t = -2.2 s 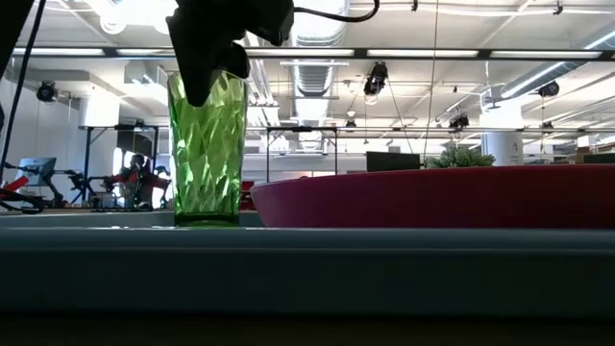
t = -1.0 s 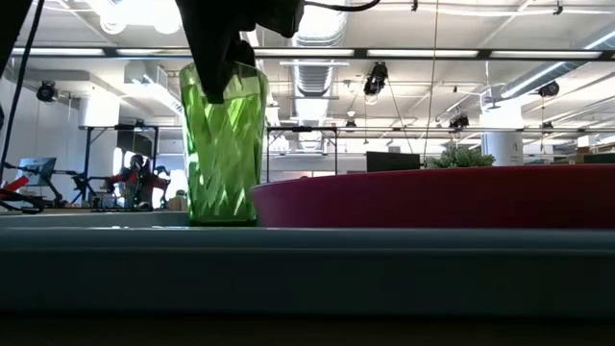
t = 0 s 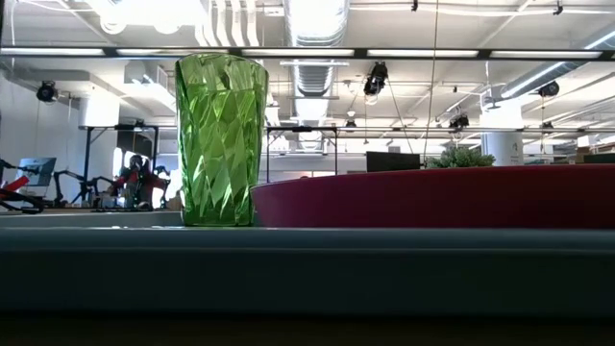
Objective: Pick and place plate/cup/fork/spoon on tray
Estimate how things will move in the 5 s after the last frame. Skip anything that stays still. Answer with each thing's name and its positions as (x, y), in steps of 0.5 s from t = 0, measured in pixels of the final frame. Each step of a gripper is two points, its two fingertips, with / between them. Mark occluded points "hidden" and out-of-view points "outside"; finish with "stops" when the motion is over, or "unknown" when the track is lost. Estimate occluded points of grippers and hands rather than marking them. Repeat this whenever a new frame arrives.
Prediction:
green faceted cup: (221, 137) (221, 137) (220, 137) (219, 137) (214, 137) (204, 136) (207, 137) (227, 137) (226, 137) (219, 137) (208, 137)
red plate: (444, 198) (444, 198) (437, 197) (430, 197) (418, 196) (402, 194) (405, 195) (428, 197) (427, 197) (420, 196) (409, 195)
robot's right gripper: outside (570, 180)/(570, 180) (569, 199)/(569, 199) (581, 250)/(581, 250) (544, 260)/(544, 260) (518, 248)/(518, 248) (543, 256)/(543, 256) (544, 226)/(544, 226) (526, 212)/(526, 212) (558, 261)/(558, 261) (555, 260)/(555, 260)

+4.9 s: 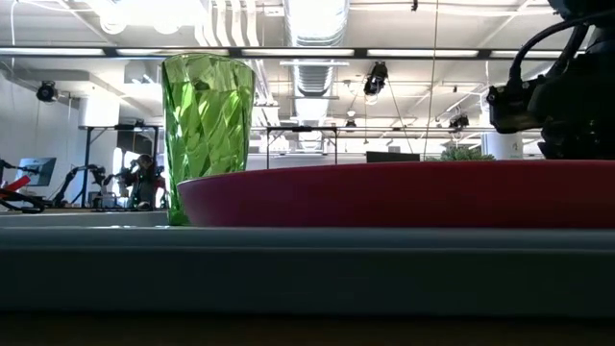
green faceted cup: (208, 137) (210, 137) (210, 137) (210, 137) (210, 137) (210, 137) (209, 137) (208, 137) (223, 122) (261, 87) (330, 60)
robot's right gripper: (554, 260)/(554, 260) (532, 225)/(532, 225) (498, 176)/(498, 176) (448, 141)/(448, 141) (352, 31)/(354, 41) (288, 39)/(295, 64) (253, 55)/(261, 76) (238, 84)/(246, 103) (238, 105)/(243, 115) (240, 104)/(240, 104) (347, 31)/(347, 31)

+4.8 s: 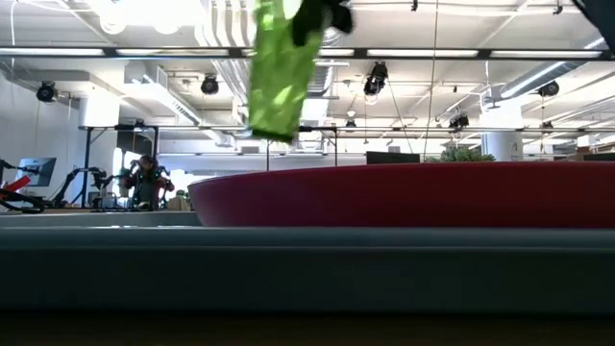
green faceted cup: (283, 65) (388, 62) (443, 100) (462, 117) (465, 128) (467, 138) (468, 145) (467, 145) (465, 146) stops
robot's left gripper: outside outside outside outside outside outside outside outside outside outside (212, 100)/(217, 98)
robot's right gripper: (297, 48)/(297, 48) (393, 43)/(393, 43) (434, 82)/(434, 82) (464, 103)/(464, 103) (465, 120)/(465, 120) (466, 130)/(466, 130) (466, 129)/(466, 129) (464, 126)/(466, 127) (449, 101)/(454, 106) (413, 12)/(417, 21) outside

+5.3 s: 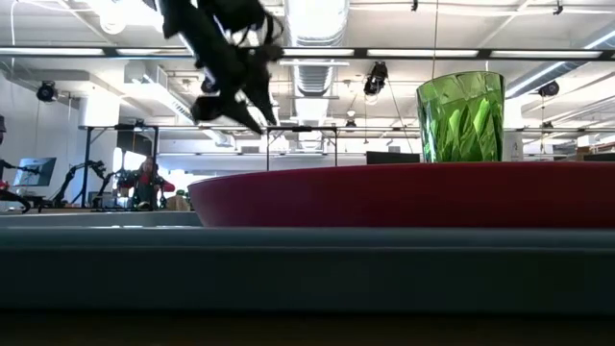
robot's left gripper: (263, 132)/(273, 124) (238, 187)/(251, 182) (258, 185)/(269, 179) (241, 198)/(253, 194) (244, 214)/(257, 211) (245, 220)/(258, 218) (250, 220)/(263, 217) (266, 213)/(275, 210) (257, 223)/(266, 220) (260, 223)/(261, 223) (263, 200)/(263, 200)
robot's right gripper: outside outside outside outside outside outside outside outside outside outside outside/(432, 2)

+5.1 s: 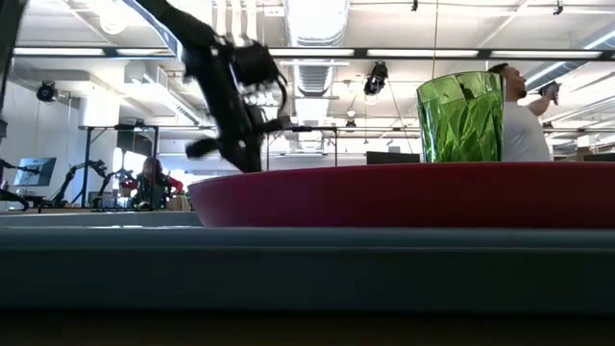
metal spoon: hidden (229, 118) (194, 127) (156, 156) (118, 183) (105, 205) (106, 218) (108, 224) stops
robot's left gripper: (260, 178)/(260, 178) (216, 100)/(216, 100) (184, 133)/(184, 133) (158, 157)/(158, 157) (90, 170)/(90, 170) (74, 199)/(74, 199) (67, 224)/(67, 224) (63, 245)/(71, 244) (76, 219)/(99, 213) (226, 108)/(237, 102) (297, 107)/(304, 102)
robot's right gripper: outside/(432, 2) outside/(428, 0) outside outside outside outside outside stops

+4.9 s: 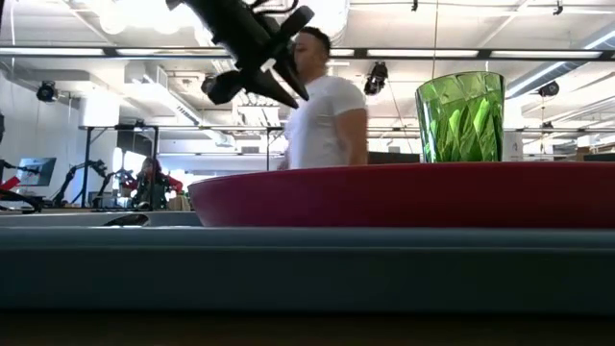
robot's left gripper: (298, 103)/(305, 97) (296, 141)/(308, 133) (308, 172)/(320, 166) (323, 186)/(335, 181) (317, 197)/(329, 193) (335, 189)/(343, 186) (318, 199)/(334, 193) (322, 222)/(340, 215) (328, 221)/(345, 214) (327, 225)/(332, 223) (305, 236)/(305, 236)

